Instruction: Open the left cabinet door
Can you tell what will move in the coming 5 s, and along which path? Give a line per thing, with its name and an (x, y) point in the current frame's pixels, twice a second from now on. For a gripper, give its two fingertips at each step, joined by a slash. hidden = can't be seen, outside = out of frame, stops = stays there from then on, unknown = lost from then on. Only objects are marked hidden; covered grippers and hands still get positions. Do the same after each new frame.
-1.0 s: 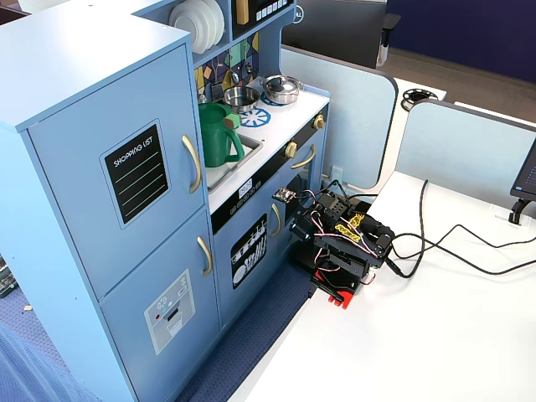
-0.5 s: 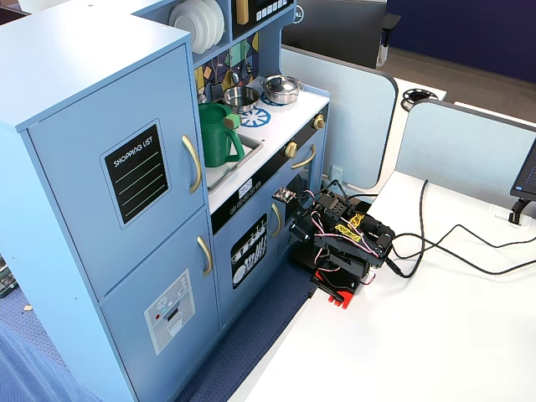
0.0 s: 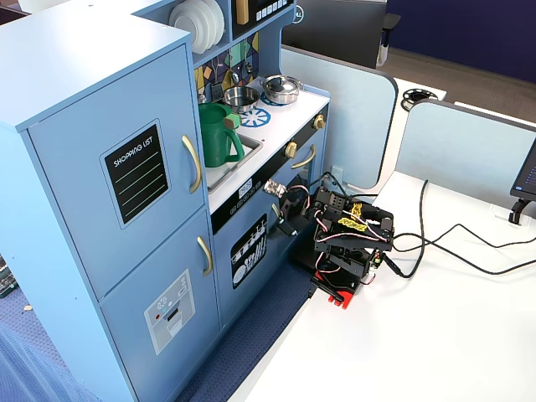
blue cabinet door with shopping list: (126, 167) (126, 167) (126, 167) (129, 168) (134, 170) (140, 173) (143, 174) (145, 177) (152, 185) (158, 193) (159, 194)
black robot gripper: (271, 234)/(277, 237) (244, 211)/(248, 218) (217, 188)/(218, 198) (206, 174)/(205, 187) (217, 173)/(217, 187) (229, 172)/(230, 187) (228, 171)/(229, 186) (214, 172)/(213, 187) (220, 178)/(221, 191) (227, 183)/(228, 196) (268, 222)/(271, 228)

